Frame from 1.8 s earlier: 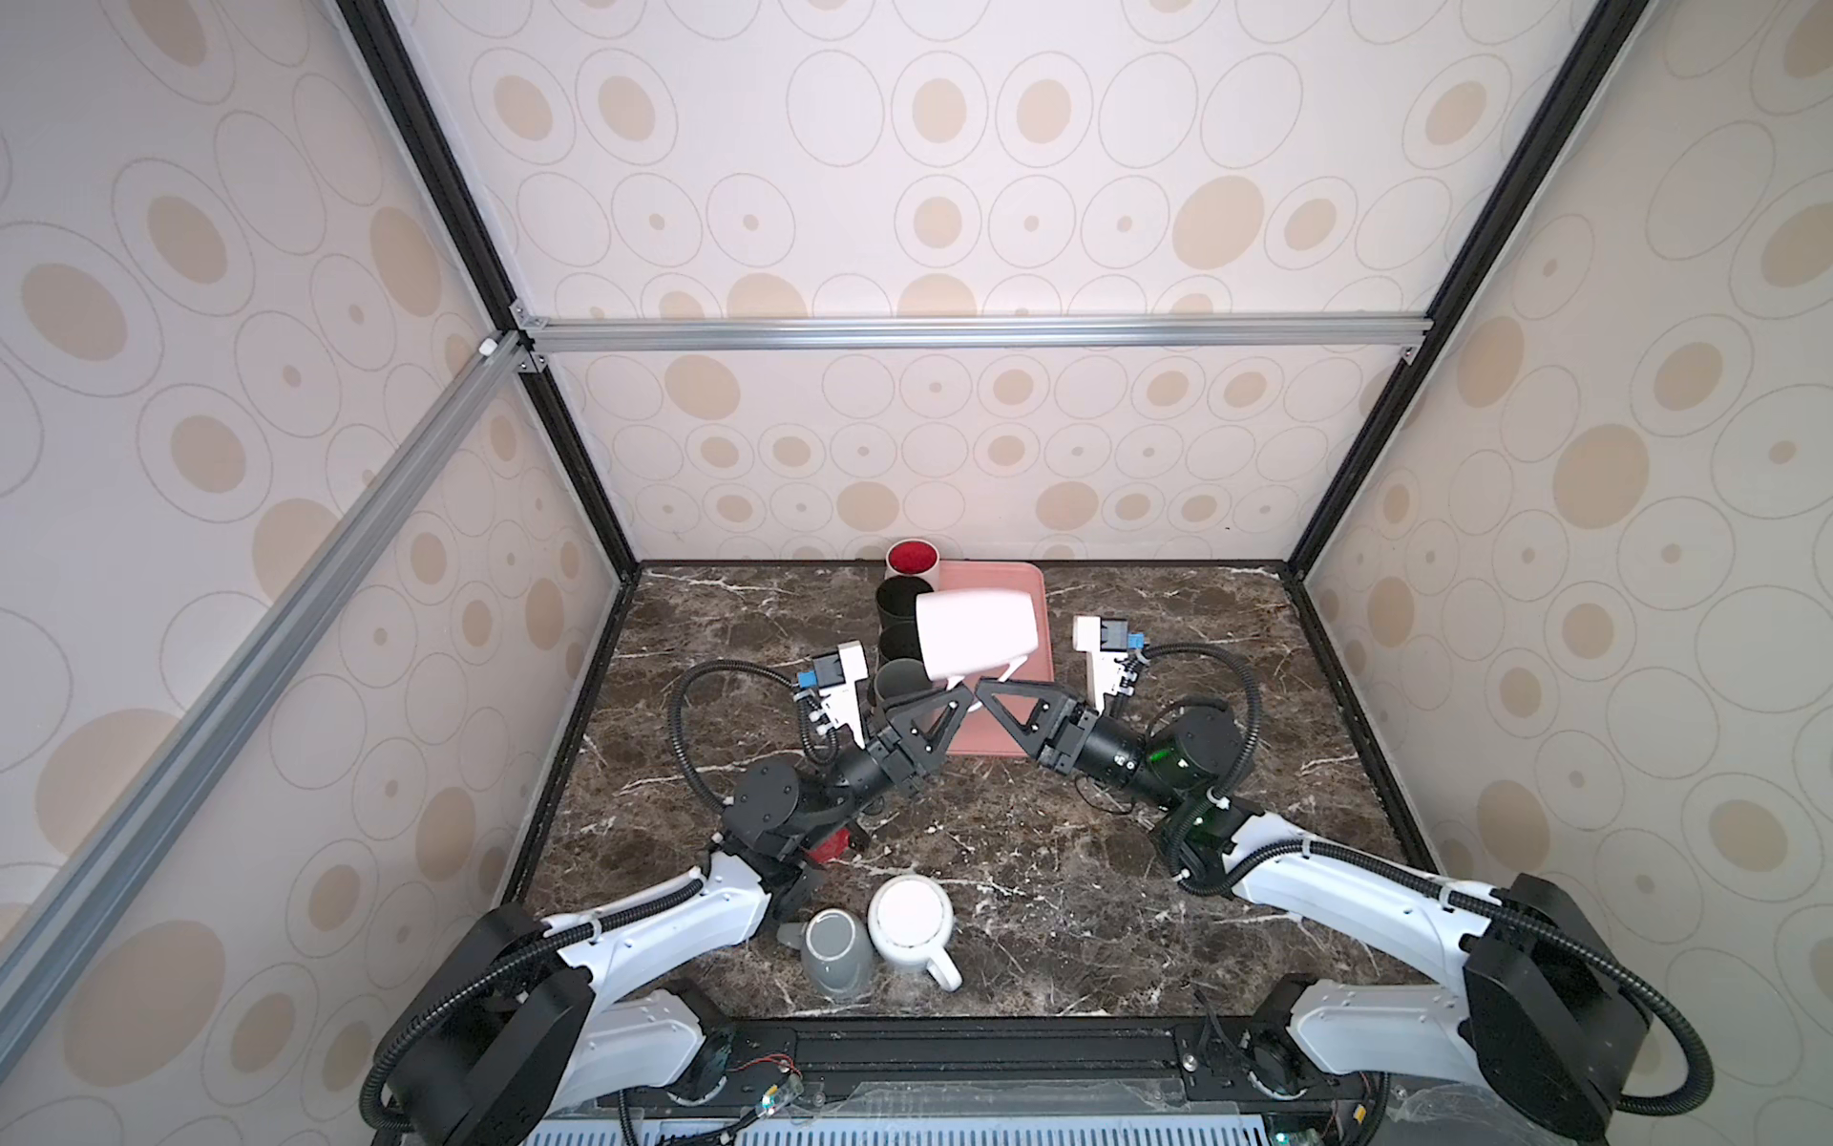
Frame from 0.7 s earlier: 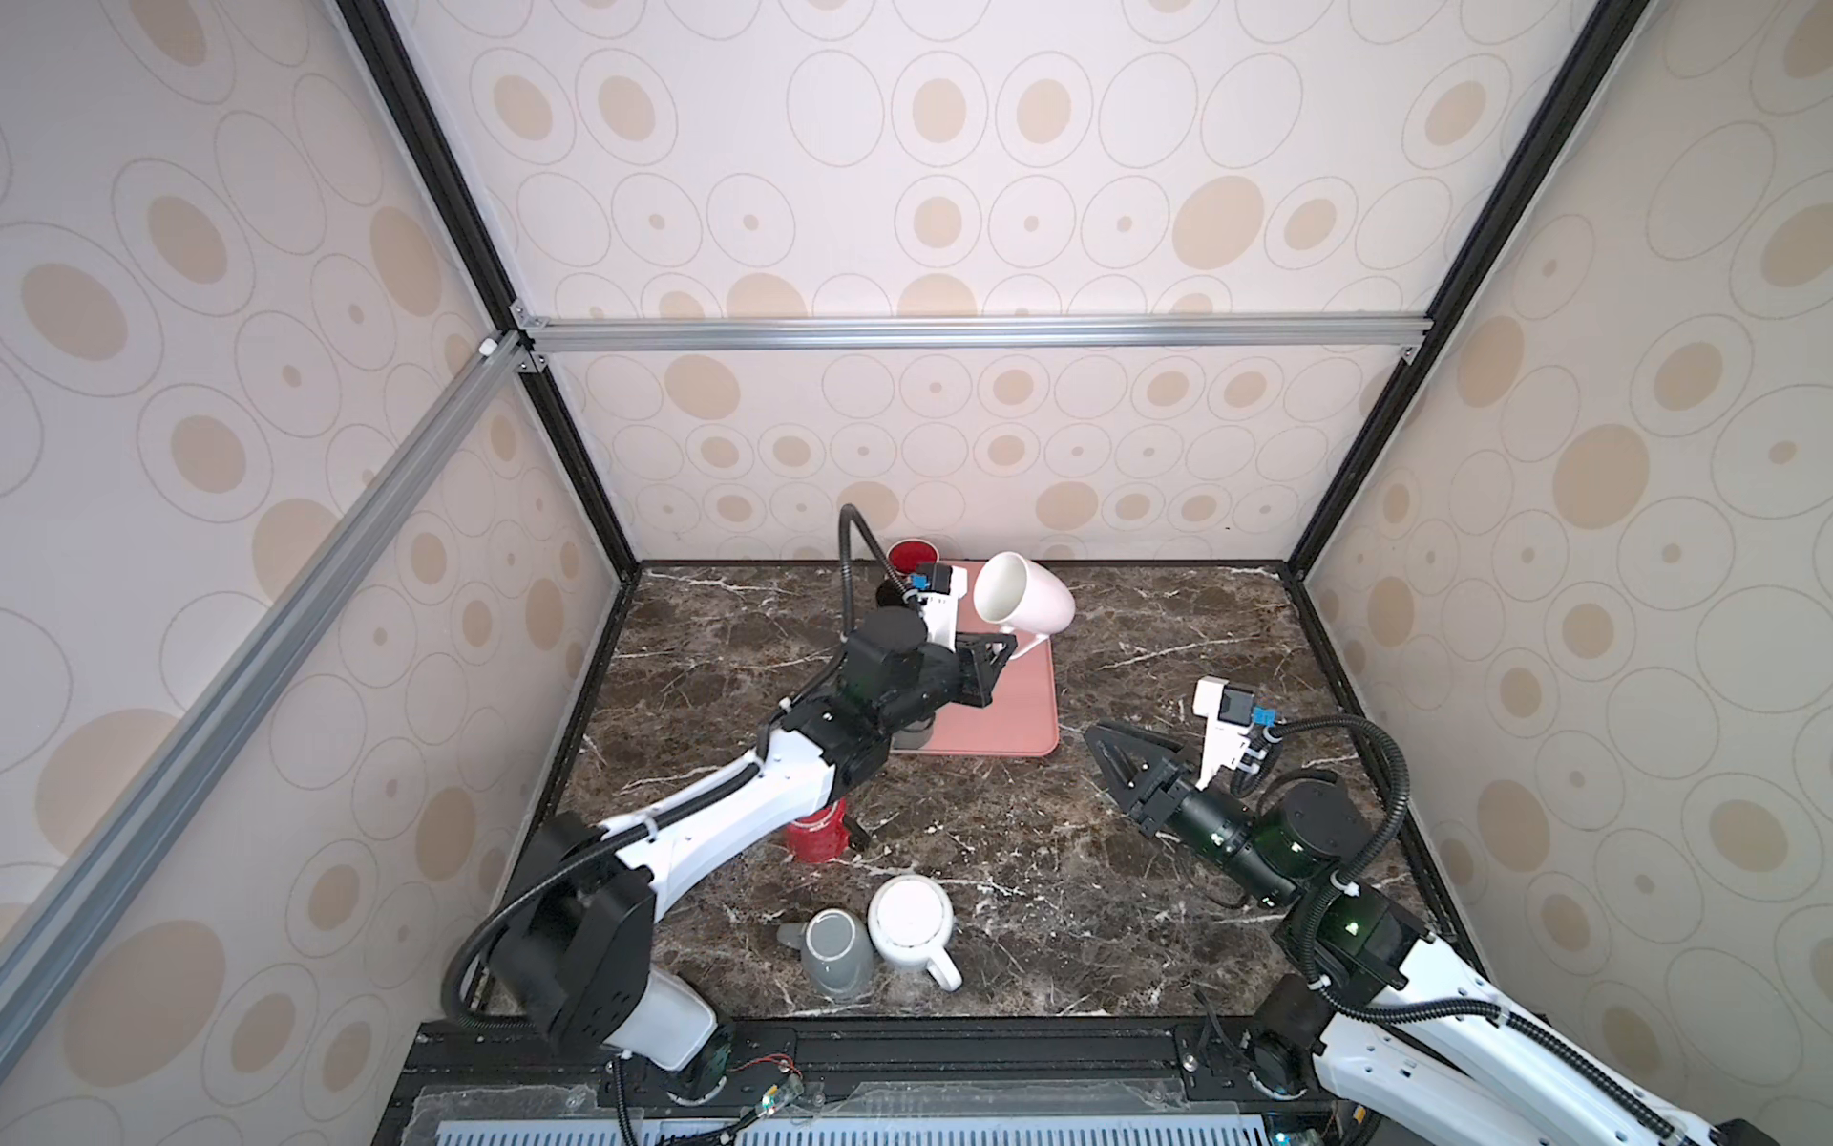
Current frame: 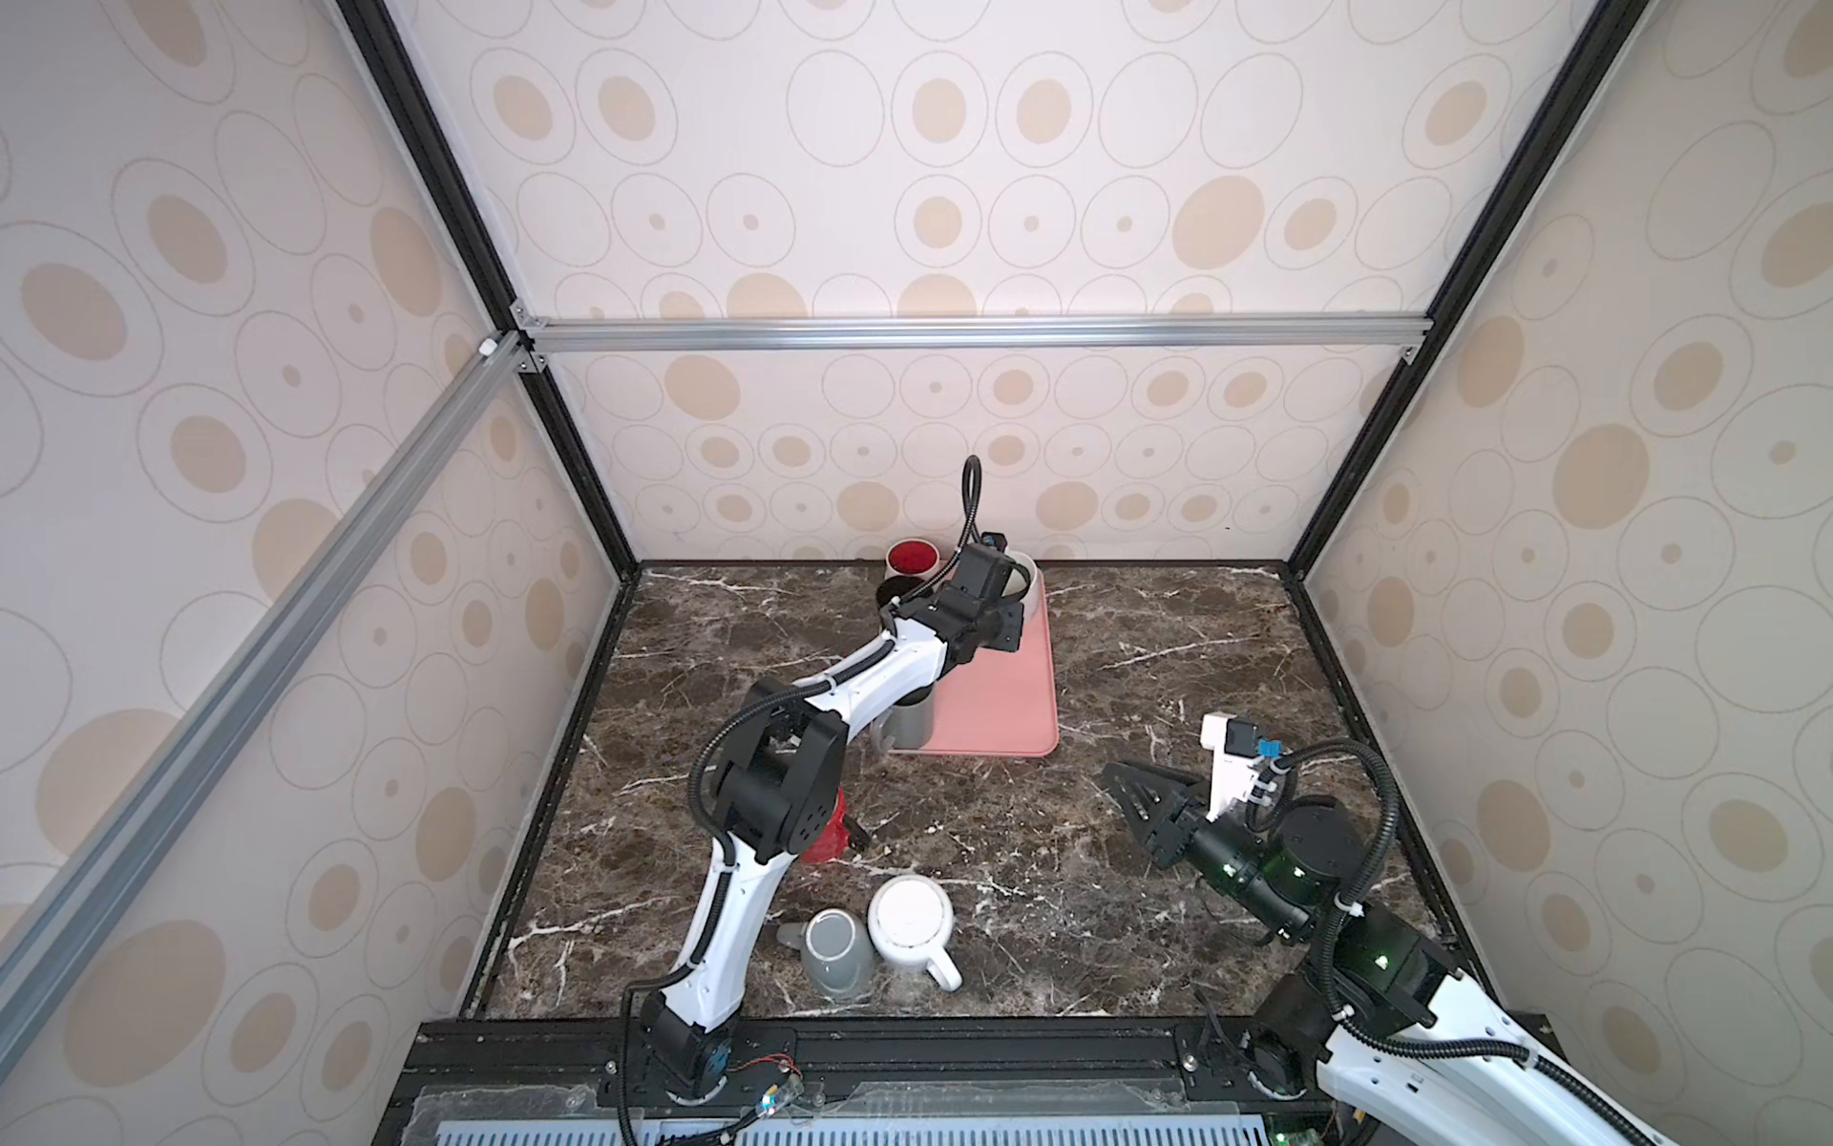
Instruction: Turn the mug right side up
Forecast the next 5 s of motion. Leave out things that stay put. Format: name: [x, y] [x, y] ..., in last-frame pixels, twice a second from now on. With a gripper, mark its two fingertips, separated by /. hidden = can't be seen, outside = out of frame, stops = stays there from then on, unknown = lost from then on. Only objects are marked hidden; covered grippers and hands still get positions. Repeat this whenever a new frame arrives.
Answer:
robot's left gripper: [1000, 612]/[1007, 612] [990, 585]/[997, 586] [985, 587]/[998, 587] [990, 578]/[1017, 577] [1004, 589]/[1027, 586] [996, 598]/[1028, 593] [972, 557]/[1011, 551] [885, 635]/[940, 635] [777, 700]/[837, 691] [746, 723]/[808, 708] [747, 728]/[809, 711]
robot's right gripper: [1105, 766]/[1116, 763] [1107, 791]/[1118, 788] [1108, 799]/[1119, 796] [1106, 800]/[1118, 798] [1105, 800]/[1117, 798] [1100, 802]/[1113, 800] [1070, 805]/[1092, 804] [966, 848]/[997, 828] [874, 873]/[905, 835] [847, 863]/[868, 833] [838, 854]/[850, 834]

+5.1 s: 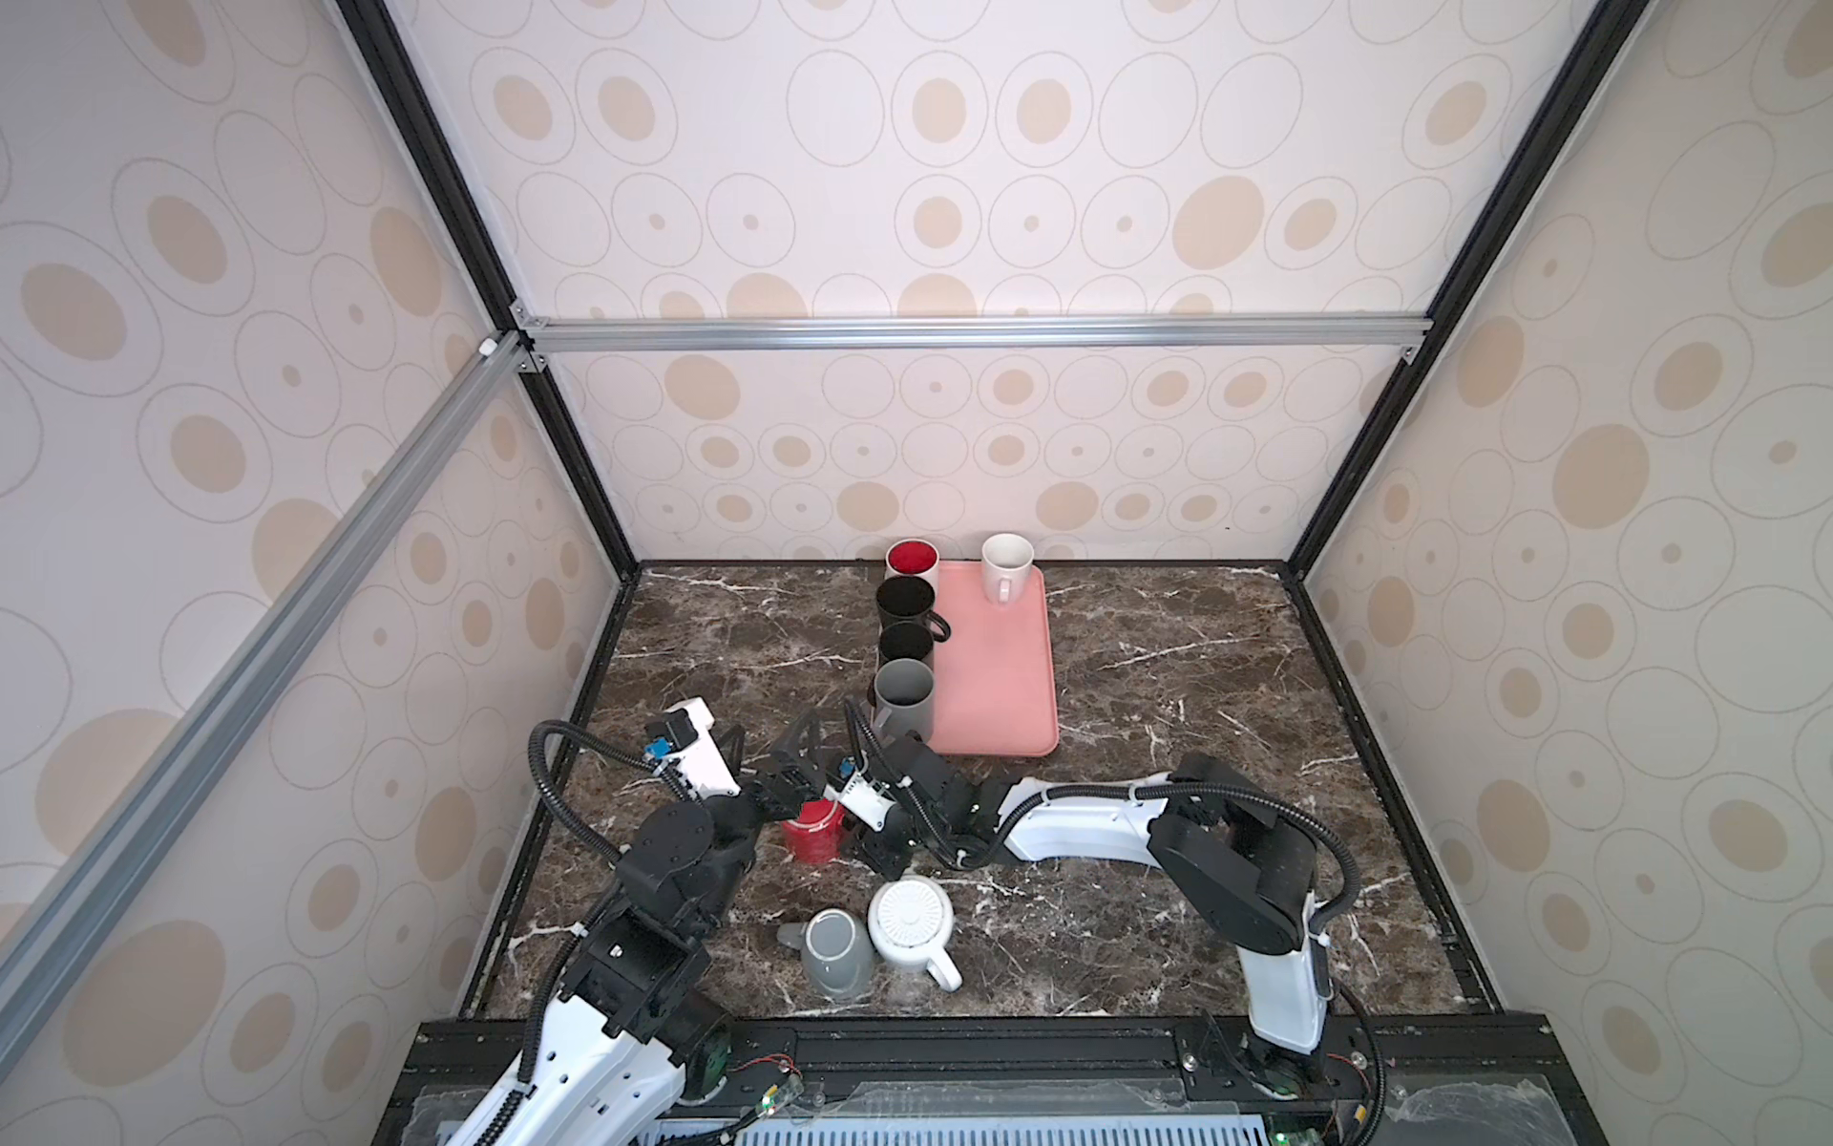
red mug with black handle: [813, 822] [817, 819] [825, 811] [878, 770] [978, 697] [1022, 635] [1029, 625] [1035, 644] [1007, 734] [979, 800] [983, 804]
robot's left gripper: [748, 728]/[809, 712] [753, 731]/[815, 715] [754, 731]/[814, 714] [771, 718]/[829, 708] [858, 703]/[896, 705] [950, 697]/[964, 712] [983, 689]/[984, 707] [986, 685]/[987, 702] [967, 683]/[976, 707] [956, 688]/[972, 711] [956, 692]/[973, 715]
robot's right gripper: [839, 852]/[849, 835] [840, 845]/[844, 839] [848, 846]/[852, 839] [878, 809]/[882, 803] [1003, 742]/[1007, 740] [1030, 682]/[1033, 680] [1016, 663]/[1016, 661] [1010, 671]/[1010, 670] [978, 772]/[978, 771] [958, 841]/[959, 841] [971, 846]/[981, 840]

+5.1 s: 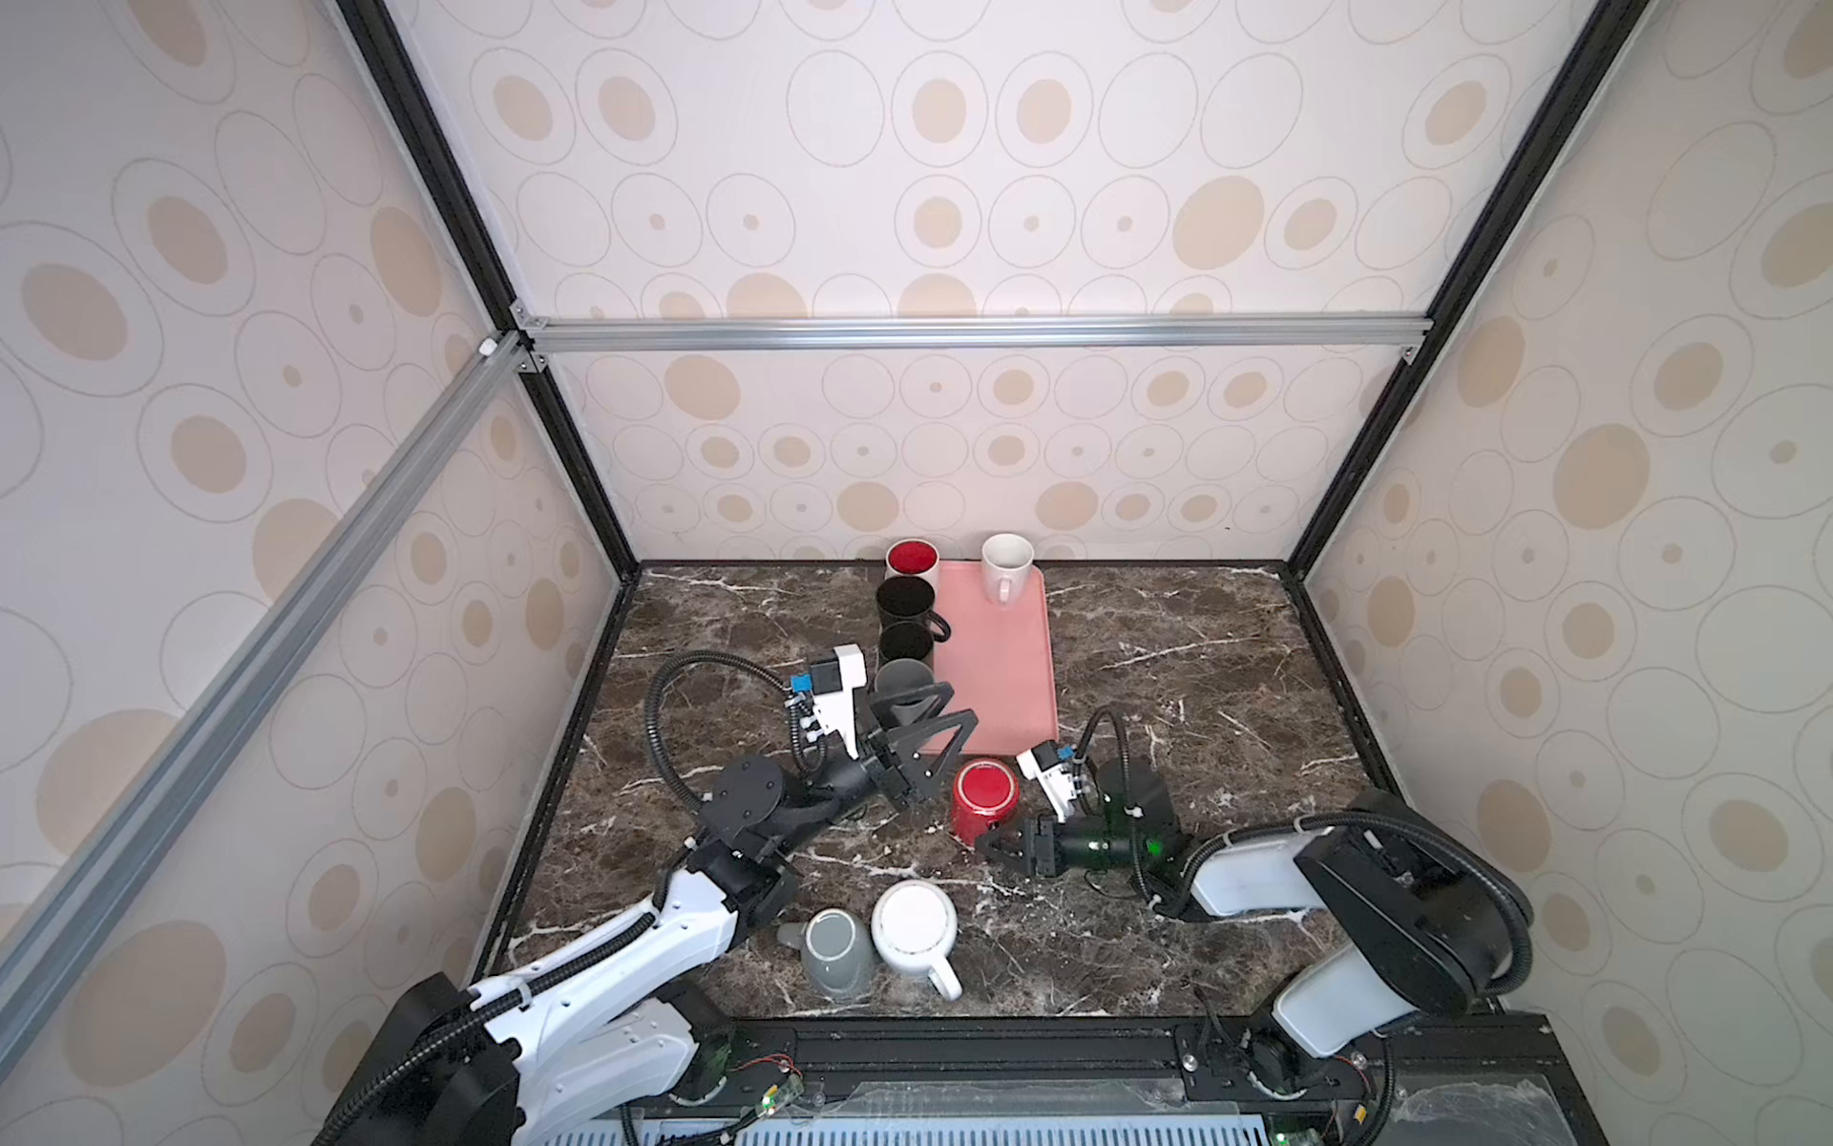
red mug with black handle: [985, 805] [985, 805] [985, 803] [985, 800] [983, 792] [977, 782] [991, 791] [1019, 697] [1000, 632] [961, 639] [968, 641]
robot's right gripper: [976, 846]/[987, 840] [984, 858]/[1014, 846] [1003, 845]/[1020, 839] [999, 833]/[1023, 824] [993, 824]/[1015, 814] [993, 808]/[1001, 803] [1008, 815]/[1014, 812] [1040, 728]/[1046, 726] [1017, 673]/[1020, 670] [972, 694]/[973, 691] [971, 696]/[972, 693]

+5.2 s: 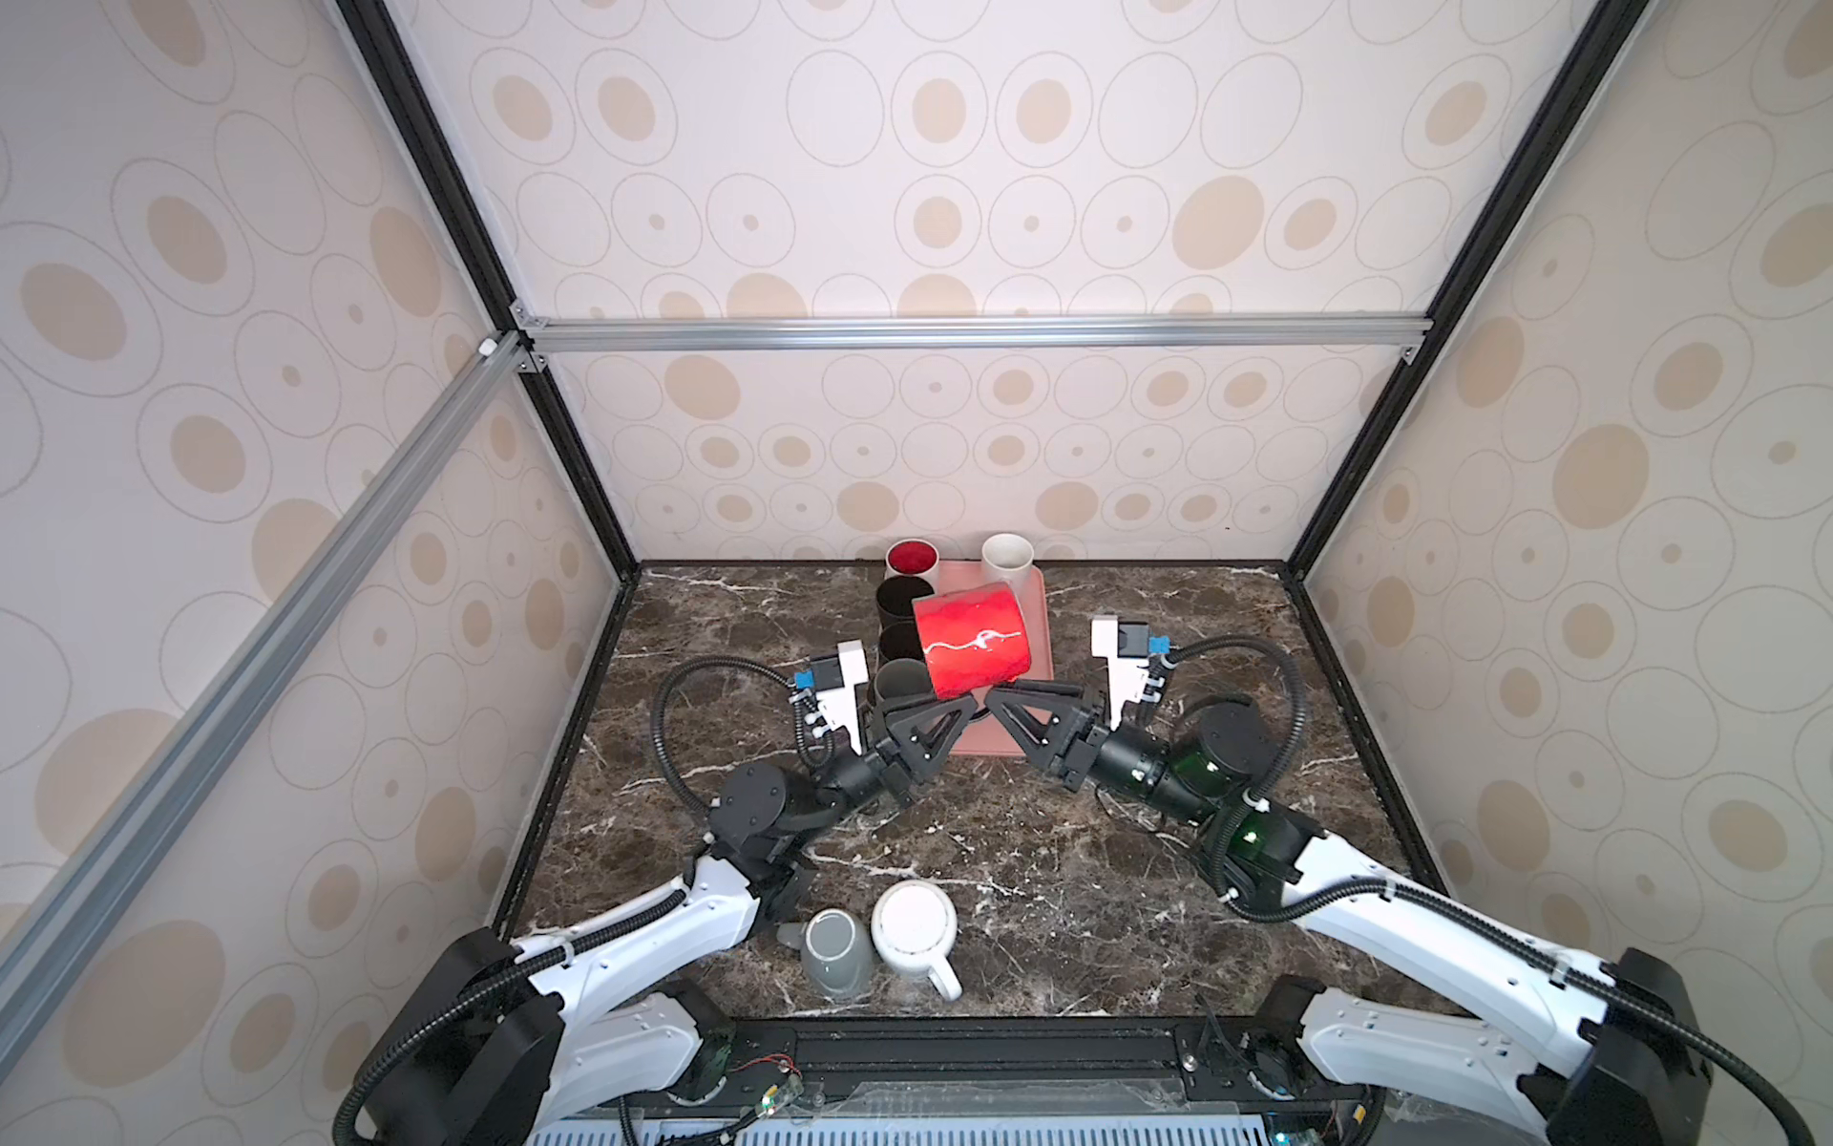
red mug with black handle: [971, 642] [1019, 609] stops
wide white mug: [914, 931] [914, 931] [914, 931] [914, 931] [914, 931] [914, 931] [912, 931] [911, 931] [905, 924] [928, 898] [1013, 801]
robot's left gripper: [967, 695]/[969, 698] [1009, 646]/[1016, 646] [1005, 668]/[1012, 669] [999, 647]/[1006, 648] [994, 635]/[1020, 639] [978, 630]/[1019, 635] [912, 640]/[979, 644] [841, 658]/[914, 656] [839, 665]/[912, 664] [846, 668]/[917, 668] [883, 673]/[945, 679]
robot's right gripper: [986, 699]/[991, 690] [1099, 708]/[1119, 707] [1143, 735]/[1166, 735] [1162, 748]/[1187, 748] [1161, 754]/[1189, 754] [1088, 785]/[1126, 775] [977, 927]/[1011, 876] [929, 1000]/[958, 924] [943, 951]/[958, 918] [953, 928]/[957, 919] [1037, 832]/[1044, 827]

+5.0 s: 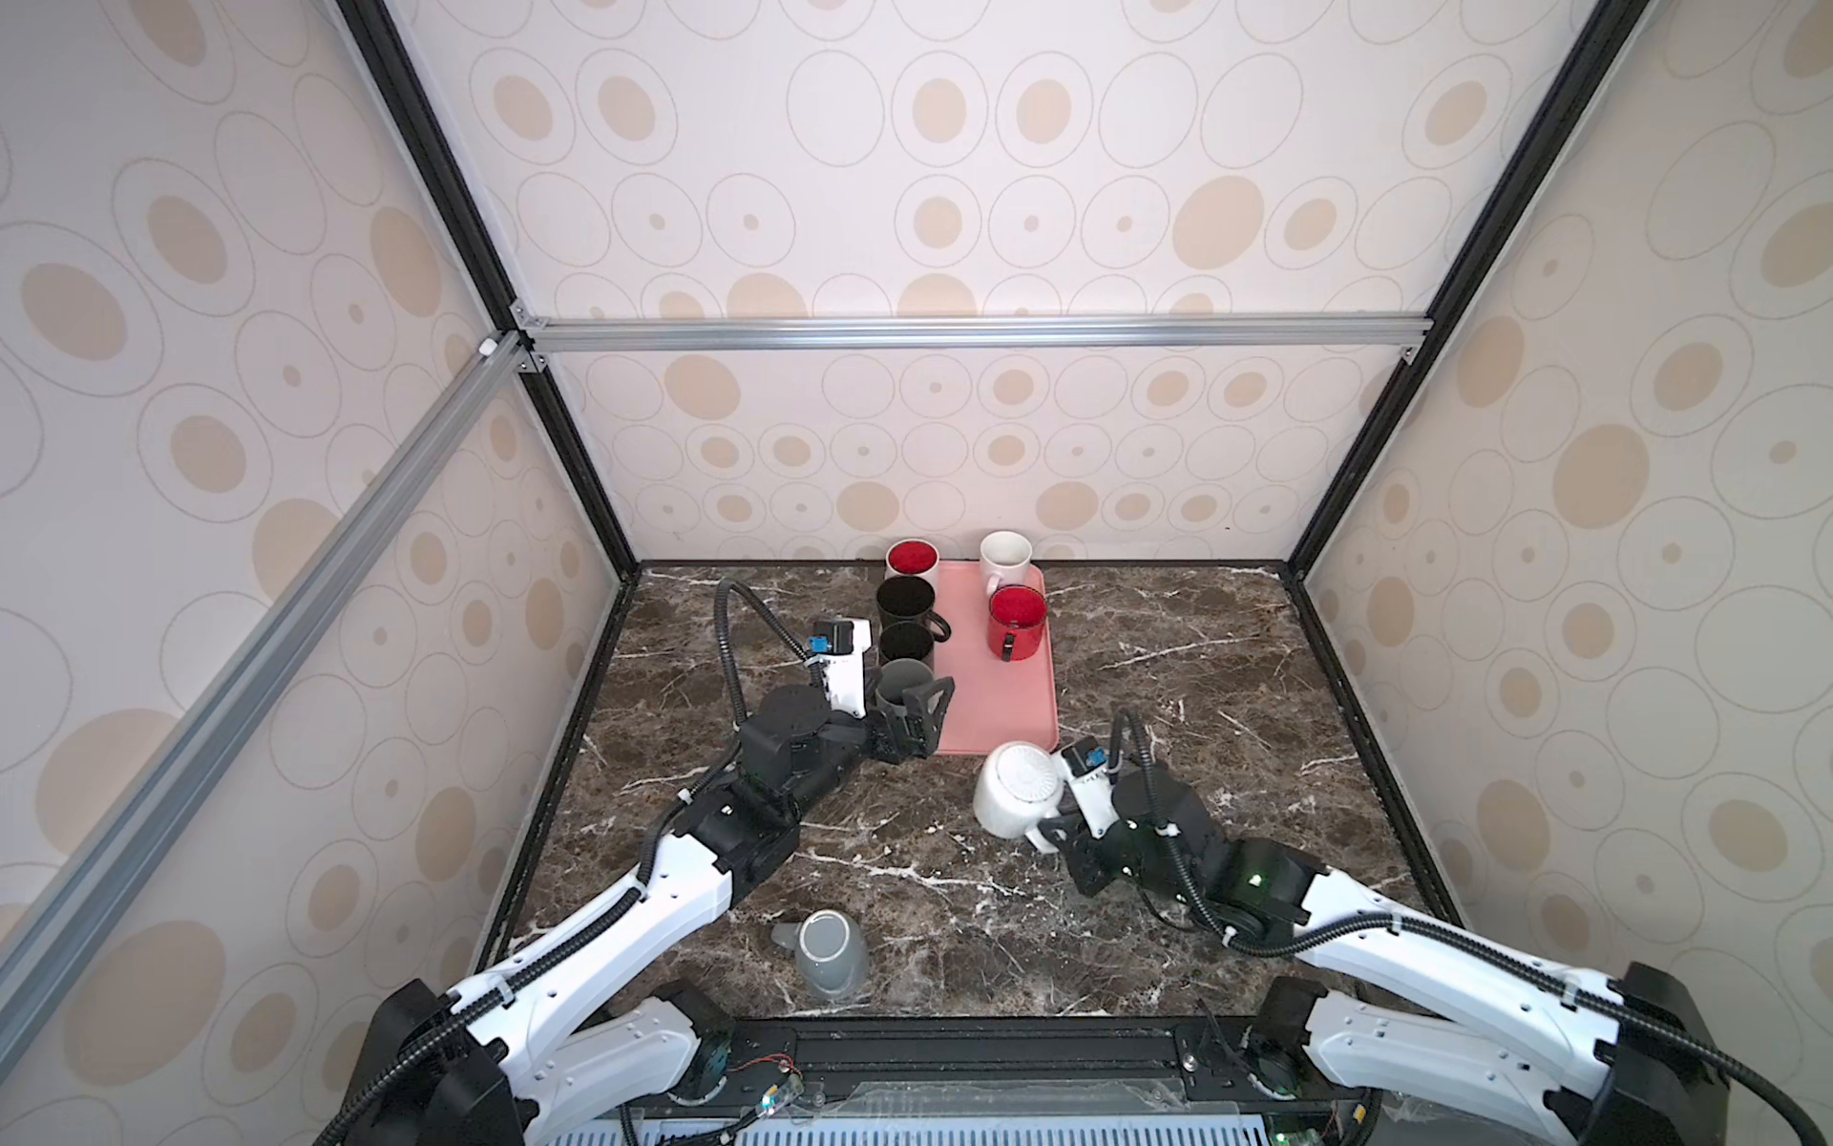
wide white mug: [1020, 794] [1029, 670] [1001, 618] [969, 619] [959, 634] [988, 624] [1013, 621] [1022, 676] [1017, 673] stops
robot's left gripper: [886, 673]/[947, 680] [943, 681]/[978, 700] [968, 683]/[976, 709] [969, 684]/[968, 703] [969, 687]/[969, 692] [981, 668]/[986, 670] [1003, 660]/[1012, 662] [1003, 699]/[1012, 703] [997, 687]/[1004, 692] [990, 680]/[998, 684] [983, 665]/[1012, 682]
robot's right gripper: [1042, 825]/[1049, 821] [1054, 720]/[1061, 716] [1027, 655]/[1030, 651] [1000, 676]/[1001, 671] [990, 692]/[992, 687] [1027, 718]/[1045, 707] [1097, 764]/[1127, 762] [1137, 772]/[1169, 772] [1153, 781]/[1185, 782] stops

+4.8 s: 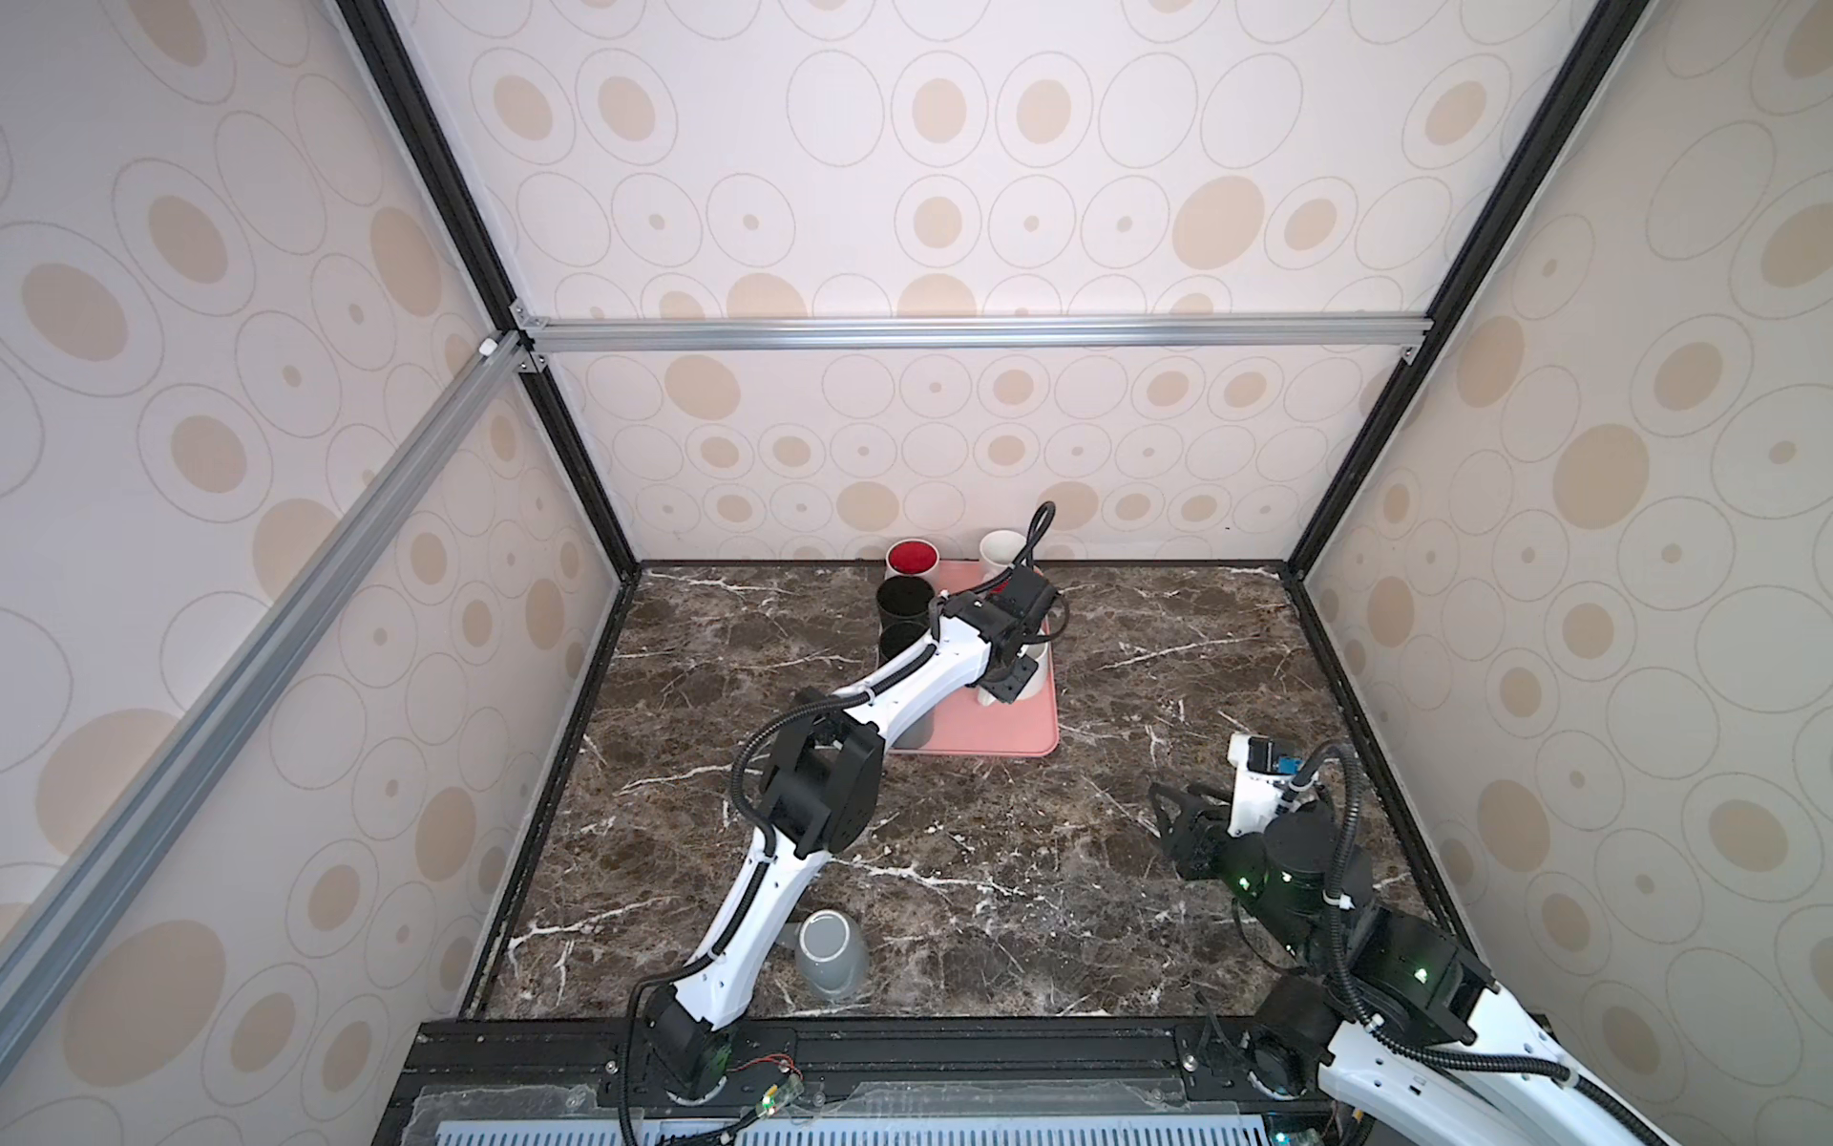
light gray mug: [828, 954] [828, 954] [828, 954] [828, 954] [826, 954] [822, 951] [884, 920] [926, 900] [966, 851] [979, 835] [982, 831]
robot's left gripper: [986, 666]/[1007, 679] [970, 617]/[1022, 636] [849, 666]/[923, 673] [757, 687]/[828, 670] [756, 689]/[825, 671] [768, 692]/[835, 676] [783, 695]/[845, 682] [813, 712]/[873, 705] [862, 758]/[920, 762] [915, 826]/[967, 844] [933, 849]/[968, 866]
robot's right gripper: [1152, 786]/[1185, 786] [1096, 797]/[1136, 790] [927, 936]/[962, 876] [826, 975]/[847, 890] [812, 983]/[831, 901] [809, 978]/[822, 913] [857, 945]/[873, 886] [913, 923]/[949, 857] [972, 883]/[1022, 834] [998, 847]/[1056, 816] [1030, 823]/[1092, 799]

